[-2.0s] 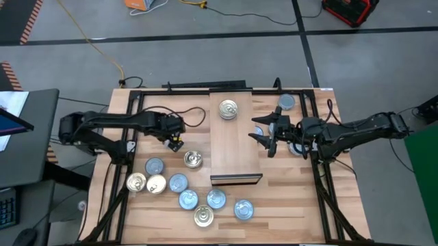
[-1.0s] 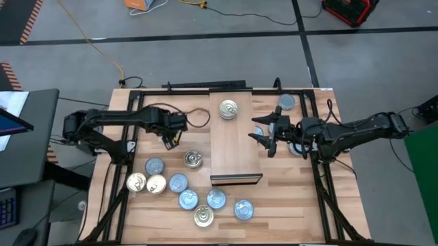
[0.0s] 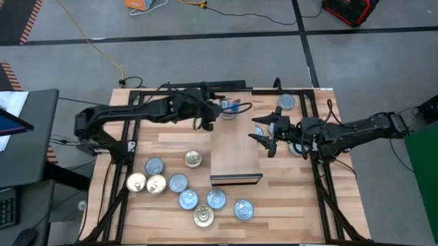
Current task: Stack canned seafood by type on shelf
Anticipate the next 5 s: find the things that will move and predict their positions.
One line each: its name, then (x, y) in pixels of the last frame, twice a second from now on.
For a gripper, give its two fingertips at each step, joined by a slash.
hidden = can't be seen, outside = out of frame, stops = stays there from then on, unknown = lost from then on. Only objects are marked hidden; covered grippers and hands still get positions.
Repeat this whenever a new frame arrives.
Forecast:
blue-label can with silver lid: (193, 160) (193, 160) (193, 160) (193, 160) (193, 160) (193, 160) (193, 160) (193, 160) (192, 158) (188, 153) (184, 146)
robot's left gripper: (225, 97)/(225, 107) (226, 95)/(226, 104) (224, 96)/(223, 109) (222, 97)/(221, 110) (213, 103)/(213, 117) (188, 132)/(190, 144) (181, 139)/(186, 148) (187, 145)/(190, 150) (187, 148)/(188, 152) (178, 145)/(178, 145) (176, 134)/(176, 134)

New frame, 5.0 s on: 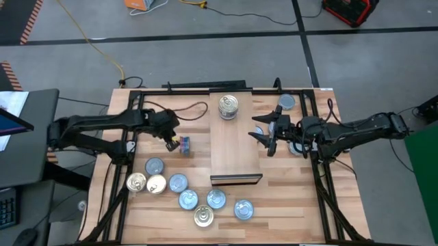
blue-label can with silver lid: (184, 146) (185, 145) (185, 144) (183, 143) (184, 139) (189, 129) (197, 120) (210, 113) (223, 105) (229, 99) (229, 96)
robot's left gripper: (176, 134)/(176, 134) (180, 140)/(186, 145) (180, 143)/(190, 151) (174, 136)/(183, 144) (182, 135)/(185, 142) (178, 131)/(182, 139) (190, 109)/(194, 118) (203, 97)/(208, 106) (214, 92)/(217, 102) (220, 90)/(222, 98) (222, 90)/(223, 100)

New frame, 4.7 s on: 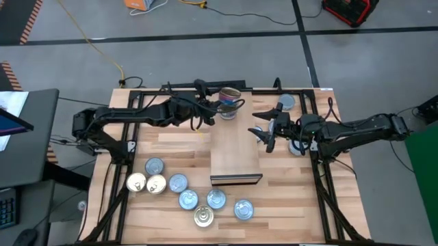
red can with blue lid: (178, 183) (178, 183) (178, 183) (178, 183) (178, 183) (178, 183) (178, 183) (178, 182) (177, 173) (174, 159) (175, 158)
robot's left gripper: (222, 90)/(223, 99) (222, 89)/(223, 100) (221, 95)/(222, 105) (215, 97)/(215, 108) (191, 122)/(192, 133) (175, 156)/(176, 166) (177, 167)/(179, 177) (177, 171)/(178, 175) (175, 165)/(175, 165) (172, 155)/(172, 155) (174, 152)/(175, 153)

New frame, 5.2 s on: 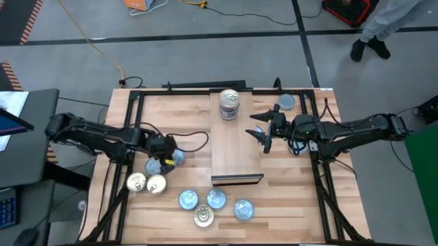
red can with blue lid: (176, 158) (176, 158) (176, 158) (178, 149) (180, 144) (181, 144) stops
robot's left gripper: (172, 156)/(173, 159) (172, 147)/(174, 151) (174, 146)/(175, 149) (170, 145)/(170, 145) (170, 140)/(170, 140) (174, 148)/(174, 151) (173, 141)/(174, 145) (175, 136)/(176, 137) (175, 135)/(176, 137) (175, 139)/(175, 139) (177, 136)/(178, 138)

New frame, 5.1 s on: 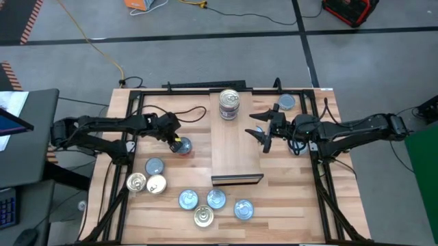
red can with blue lid: (183, 146) (183, 145) (184, 144) (184, 143) (185, 142) (184, 142) (181, 141) (175, 139) (174, 137) (170, 135) hidden
robot's left gripper: (177, 136)/(179, 139) (178, 136)/(179, 138) (174, 136)/(174, 136) (171, 135)/(171, 135) (174, 137)/(174, 137) (177, 139)/(177, 139) (172, 139)/(172, 139) (171, 139)/(171, 139) (173, 141)/(173, 141) (173, 151)/(173, 151) (175, 131)/(176, 137)

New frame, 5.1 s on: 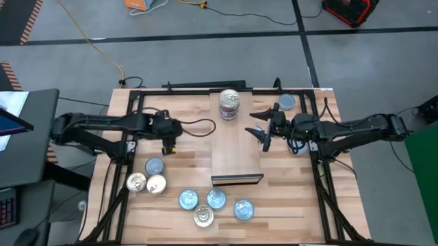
red can with blue lid: hidden hidden (155, 134) (151, 136) (150, 137) (166, 134) (183, 132) (199, 130) (214, 130) (223, 132) (222, 145)
robot's left gripper: (174, 128)/(176, 137) (172, 129)/(170, 139) (169, 125)/(168, 136) (156, 122)/(160, 132) (149, 131)/(152, 141) (152, 137)/(153, 141) (176, 138)/(177, 141) (200, 129)/(201, 132) (216, 132)/(217, 135) (223, 132)/(224, 134) (226, 134)/(227, 138)

